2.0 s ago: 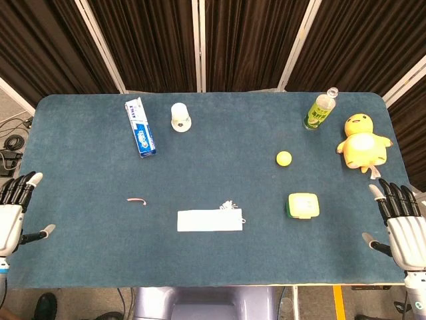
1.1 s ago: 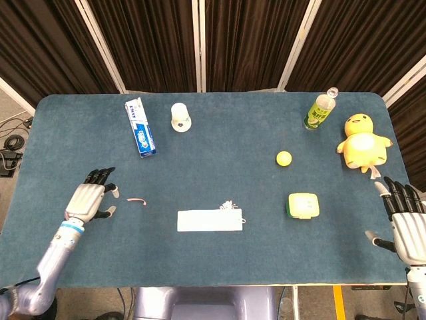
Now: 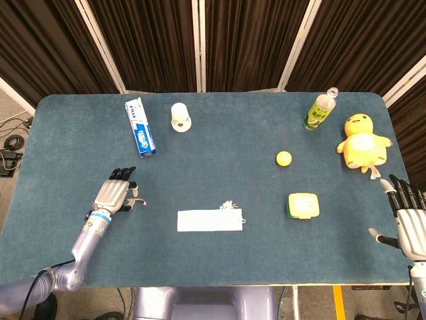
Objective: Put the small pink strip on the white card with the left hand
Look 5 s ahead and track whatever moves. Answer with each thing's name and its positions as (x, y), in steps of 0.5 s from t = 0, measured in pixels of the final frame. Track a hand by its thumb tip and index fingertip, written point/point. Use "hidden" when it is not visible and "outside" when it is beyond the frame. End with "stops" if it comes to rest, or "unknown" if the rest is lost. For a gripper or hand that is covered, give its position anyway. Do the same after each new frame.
small pink strip: (137, 200) (138, 200) (148, 199) (161, 197) hidden hidden (196, 215) stops
left hand: (134, 200)/(136, 195) (136, 200)/(137, 197) (146, 199)/(147, 196) (168, 201)/(170, 197) (189, 209)/(192, 205) (195, 214)/(200, 209) (201, 218)/(220, 188) (186, 201)/(201, 161) (107, 184)/(105, 134) (53, 205)/(37, 153) (58, 205)/(42, 153)
right hand: (370, 229)/(381, 180) (369, 229)/(380, 180) (368, 230)/(379, 180) (369, 230)/(379, 180) (370, 229)/(382, 179) (372, 228)/(384, 179) (372, 229)/(384, 179) (370, 229)/(381, 179) (351, 227)/(352, 178) (289, 223)/(268, 185) (227, 220)/(215, 207)

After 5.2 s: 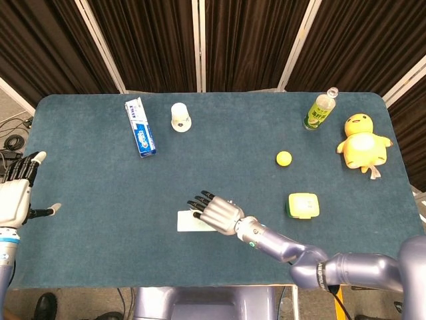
right hand: (203, 218)/(194, 215) (198, 219)/(191, 217) (198, 218)/(192, 217) (205, 217)/(201, 213) (205, 219)/(203, 214) (205, 222)/(202, 219) (206, 223)/(201, 221) (209, 225)/(204, 224) stops

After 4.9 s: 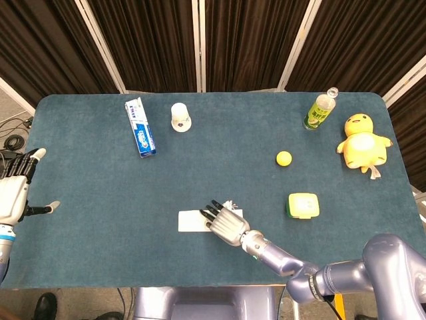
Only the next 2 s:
right hand: (211, 226)/(207, 225) (212, 225)/(208, 223) (207, 227)/(202, 226) (207, 221)/(202, 218) (240, 191)/(233, 187)

